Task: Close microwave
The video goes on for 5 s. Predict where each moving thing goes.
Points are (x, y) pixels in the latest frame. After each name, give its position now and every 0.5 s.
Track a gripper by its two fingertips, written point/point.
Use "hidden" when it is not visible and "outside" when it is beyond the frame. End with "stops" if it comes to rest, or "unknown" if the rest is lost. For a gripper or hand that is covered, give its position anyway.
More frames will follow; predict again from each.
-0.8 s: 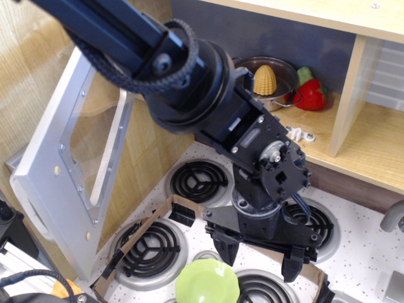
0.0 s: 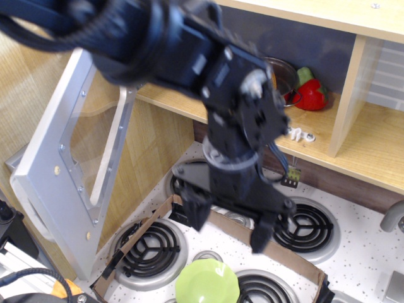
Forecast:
gray microwave door: (84, 142) (84, 142) (84, 142) (84, 142) (84, 142) (84, 142) (96, 140) (127, 137) (158, 133) (198, 116) (219, 99)
black robot gripper: (196, 230)/(257, 252) (153, 169)/(204, 201) (110, 107)/(151, 150) (67, 78)/(96, 127) (31, 63)/(56, 112) (2, 57)/(24, 106) (16, 69)/(35, 117) (57, 76)/(82, 120) (98, 82)/(129, 123) (157, 90)/(193, 123) (193, 83)/(233, 112)

